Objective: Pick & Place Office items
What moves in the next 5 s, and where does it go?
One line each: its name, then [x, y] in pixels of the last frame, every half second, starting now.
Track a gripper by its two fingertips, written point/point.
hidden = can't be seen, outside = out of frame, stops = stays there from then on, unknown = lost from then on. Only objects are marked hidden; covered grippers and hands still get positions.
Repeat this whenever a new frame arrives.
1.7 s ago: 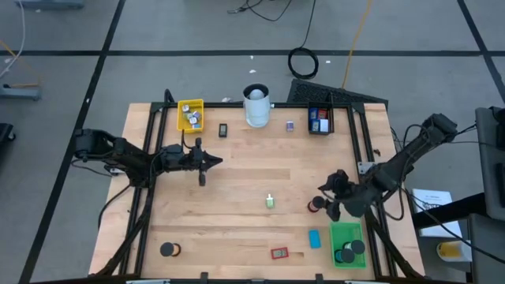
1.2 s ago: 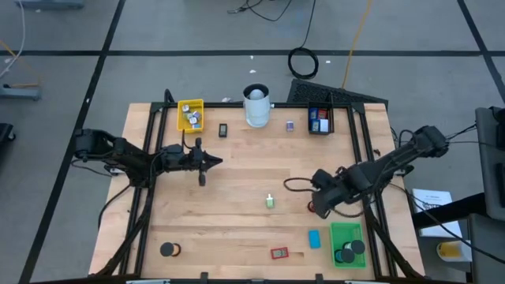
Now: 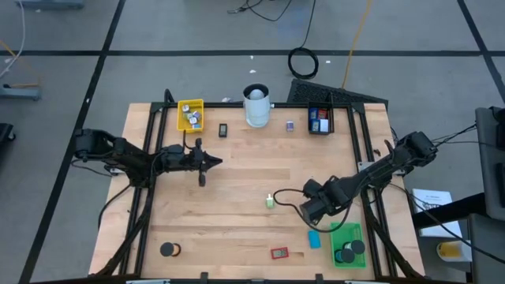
robot's right gripper: [314, 207]/[324, 194] [317, 206]/[323, 197] [326, 212]/[333, 203] [345, 229]/[353, 221] [351, 234]/[360, 227] [351, 233]/[359, 225] [350, 234]/[358, 226] [352, 234]/[361, 224] [346, 217]/[354, 209] [308, 191]/[309, 189] [277, 172]/[277, 172]

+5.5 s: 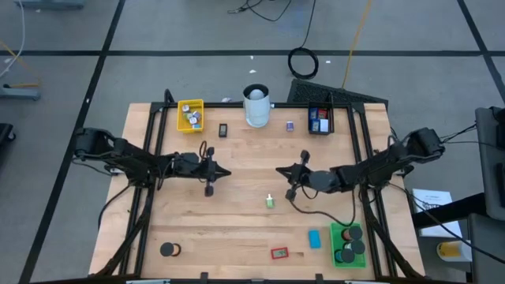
small green glue bottle: [270, 202] [270, 202] [270, 202] [270, 202] [270, 201] [262, 192] [260, 176] stops
robot's left gripper: [231, 173]/[231, 174] [231, 174]/[231, 175] [231, 174]/[231, 175] [231, 174]/[231, 175] [230, 174]/[230, 175] [230, 183]/[230, 185] [235, 181]/[234, 188] [235, 175]/[235, 180] [235, 172]/[235, 183] [235, 170]/[236, 180] [239, 171]/[241, 181]
robot's right gripper: [276, 169]/[276, 168] [266, 188]/[266, 188] [267, 205]/[273, 195] [266, 209]/[274, 197] [270, 203]/[274, 197] [262, 195]/[264, 188] [258, 180]/[260, 172] [259, 174]/[262, 169] [259, 182]/[263, 169] stops

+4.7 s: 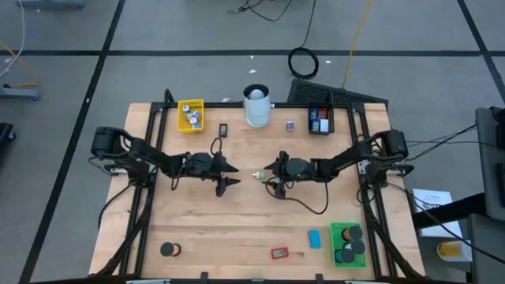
small green glue bottle: [260, 175] [260, 175] [260, 175] [259, 176] [255, 179] [252, 182] [251, 184] stops
robot's left gripper: [238, 171]/[240, 181] [239, 171]/[240, 181] [239, 171]/[240, 181] [239, 171]/[240, 181] [239, 171]/[239, 182] [241, 174]/[241, 186] [245, 178]/[245, 190] [246, 181]/[245, 193] [248, 183]/[247, 196] [248, 183]/[247, 195] [248, 182]/[248, 190]
robot's right gripper: [262, 181]/[264, 169] [260, 181]/[261, 170] [260, 181]/[261, 171] [259, 180]/[260, 172] [258, 179]/[258, 173] [251, 188]/[251, 181] stops

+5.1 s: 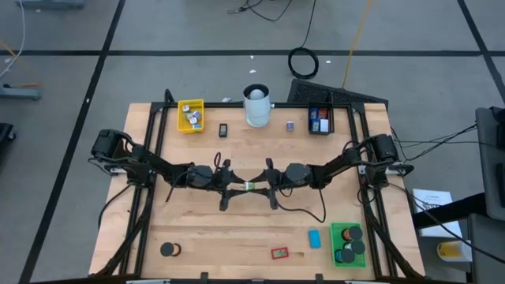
robot's left gripper: [248, 182]/[248, 190] [248, 182]/[248, 189] [248, 180]/[248, 185] [247, 182]/[247, 183] [245, 184]/[245, 184] [244, 185]/[244, 185] [242, 184]/[242, 184] [225, 167]/[225, 167] [214, 157]/[214, 158] stops
robot's right gripper: [249, 191]/[248, 184] [249, 191]/[248, 183] [251, 193]/[250, 180] [257, 185]/[259, 171] [291, 199]/[294, 186] [295, 198]/[301, 185] [295, 201]/[299, 193] [272, 195]/[274, 188] [243, 183]/[243, 176] [238, 185]/[238, 175] [243, 176]/[244, 165]

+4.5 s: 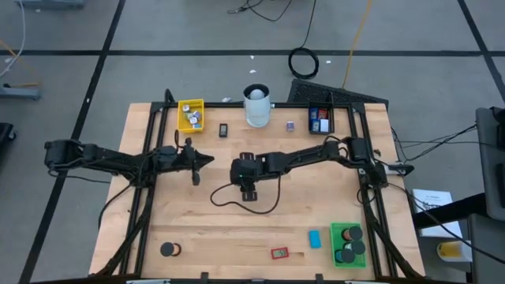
small green glue bottle: hidden hidden [240, 176] [240, 176] [240, 176] [240, 176] hidden [186, 120] stops
robot's left gripper: [214, 158]/[214, 159] [214, 159]/[214, 159] [217, 162]/[217, 163] [228, 168]/[231, 179] [237, 166]/[242, 180] [239, 168]/[243, 176] [223, 146]/[226, 152] [187, 123]/[193, 126] [183, 119]/[189, 122] [182, 121]/[193, 125] [181, 117]/[190, 122]
robot's right gripper: [238, 185]/[238, 175] [243, 176]/[244, 165] [263, 171]/[263, 170] [272, 166]/[272, 166] stops

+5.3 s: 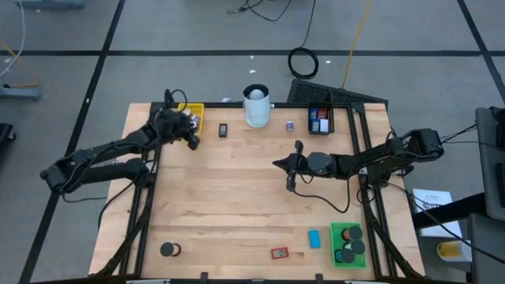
small red box: [279, 253] [279, 253] [279, 253] [279, 253] [279, 253] [279, 253] [279, 253] [279, 252] [273, 227] [257, 186] [247, 170]
robot's left gripper: [194, 124]/[197, 128] [214, 143]/[214, 143] [215, 156]/[215, 157] [213, 151]/[214, 152] [215, 153]/[216, 154] [218, 155]/[219, 156] [219, 156]/[219, 157] [219, 156]/[219, 157] [219, 157]/[219, 158] [229, 164]/[230, 170] [239, 166]/[240, 175]
robot's right gripper: [273, 162]/[273, 162] [273, 160]/[273, 160] [279, 153]/[279, 153] [279, 141]/[280, 140] [284, 136]/[285, 136] [277, 191]/[277, 190] [282, 250]/[283, 240] [284, 263]/[283, 246] [283, 248]/[282, 239] [259, 184]/[261, 176] [249, 173]/[252, 166]

